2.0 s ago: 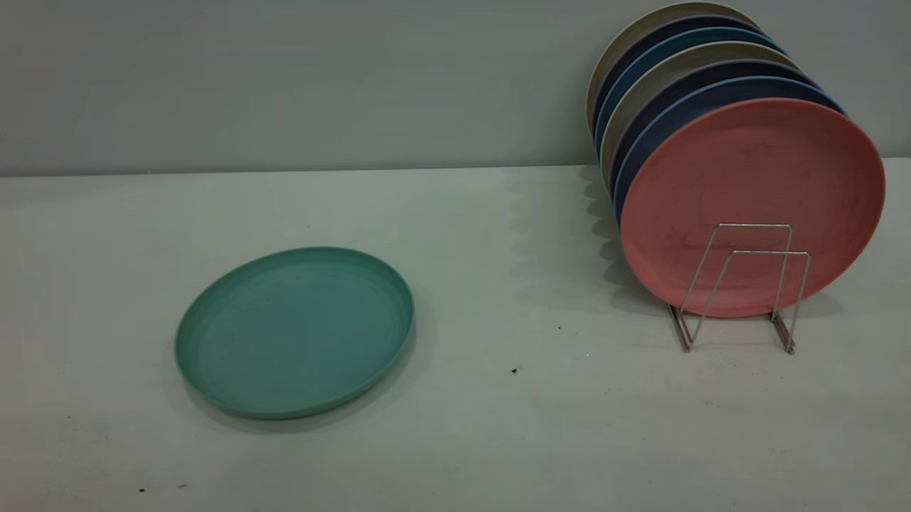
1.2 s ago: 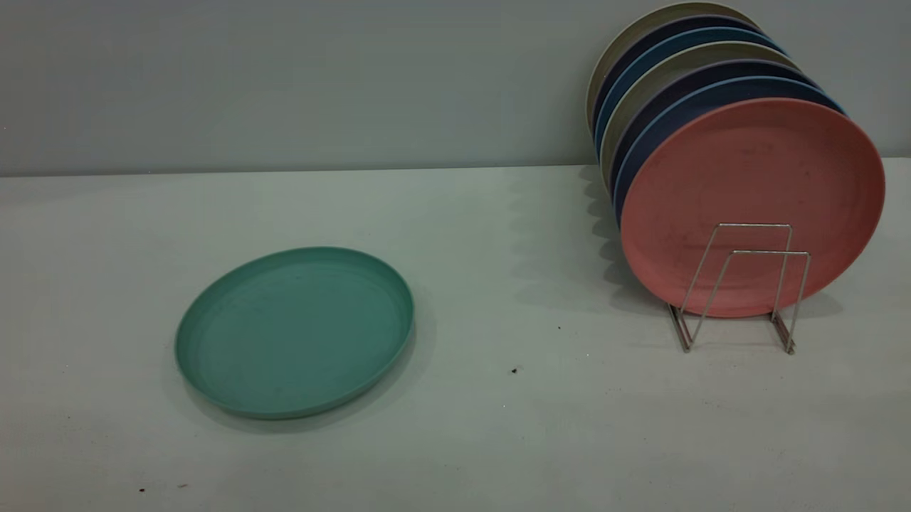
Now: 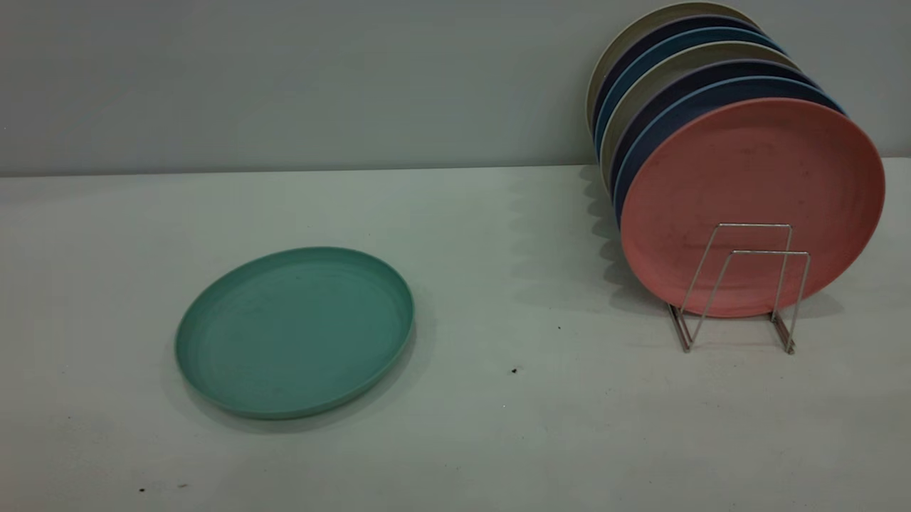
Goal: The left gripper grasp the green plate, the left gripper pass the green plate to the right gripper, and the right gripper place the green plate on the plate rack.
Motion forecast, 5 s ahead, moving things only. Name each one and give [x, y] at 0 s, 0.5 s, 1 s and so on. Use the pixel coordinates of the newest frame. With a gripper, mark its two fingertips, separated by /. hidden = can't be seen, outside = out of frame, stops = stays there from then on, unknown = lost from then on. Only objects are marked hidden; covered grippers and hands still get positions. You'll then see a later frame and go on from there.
green plate: [295, 333] [295, 333] [295, 333] [295, 333] [295, 333] [295, 333] [297, 332] [308, 319] [309, 284] [385, 227] [442, 215]
robot's left gripper: outside outside outside outside/[12, 267] [73, 314]/[133, 296] [123, 365]/[173, 345] [187, 378]/[227, 356] [205, 357]/[208, 355] [190, 281]/[192, 280] [280, 197]/[281, 196] [330, 197]/[331, 196]
robot's right gripper: outside outside outside outside outside outside outside outside outside [756, 174]/[783, 186] [673, 218]/[693, 236]

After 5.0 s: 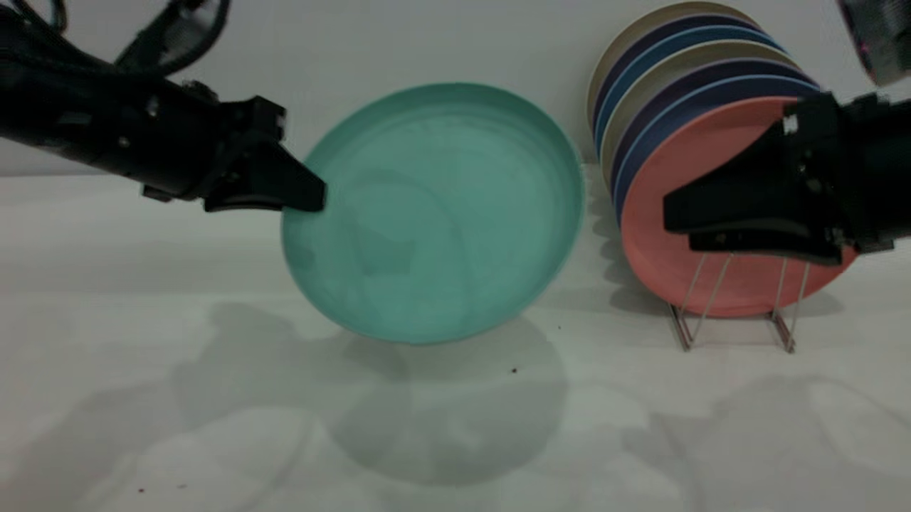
green plate: [433, 213] [546, 238] [588, 243] [582, 243] [593, 262] [675, 248] [786, 183] [826, 138] [823, 122] [821, 106] [813, 120]
robot's left gripper: [321, 195]/[323, 194] [416, 211]/[417, 210] [442, 214]/[443, 214] [409, 193]/[423, 178] [283, 275]/[312, 257] [128, 359]/[177, 348] [86, 375]/[137, 368] [87, 372]/[137, 366] stops
robot's right gripper: [674, 214]/[694, 232] [671, 227]/[690, 244] [683, 237]/[689, 241] [679, 228]/[684, 233] [680, 235]/[684, 239] [745, 196]/[749, 193] [872, 90]/[871, 82] [868, 32]/[867, 24] [856, 8]/outside [853, 11]/[851, 3] [837, 47]/[836, 39]

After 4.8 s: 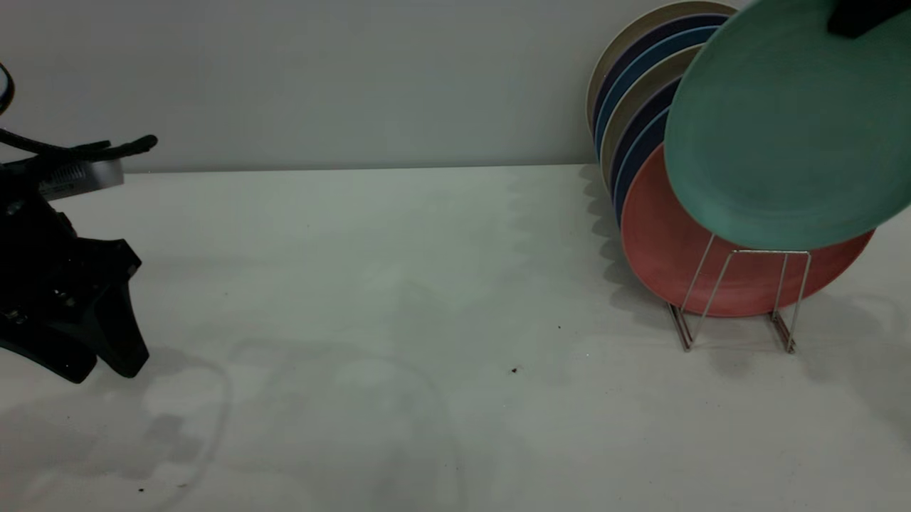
green plate: [818, 112] [806, 129] [794, 131] [784, 181] [774, 230] stops
robot's left gripper: [87, 368]/[137, 362] [88, 366]/[138, 361] [88, 365]/[138, 359] [88, 364]/[138, 359] [88, 364]/[138, 359] [40, 336]/[93, 335] outside outside outside outside outside
robot's right gripper: [845, 26]/[844, 18] [835, 49]/[834, 41] [826, 55]/[825, 43] [812, 65]/[810, 45] [798, 87]/[797, 70] [802, 104]/[824, 109] outside outside outside outside outside

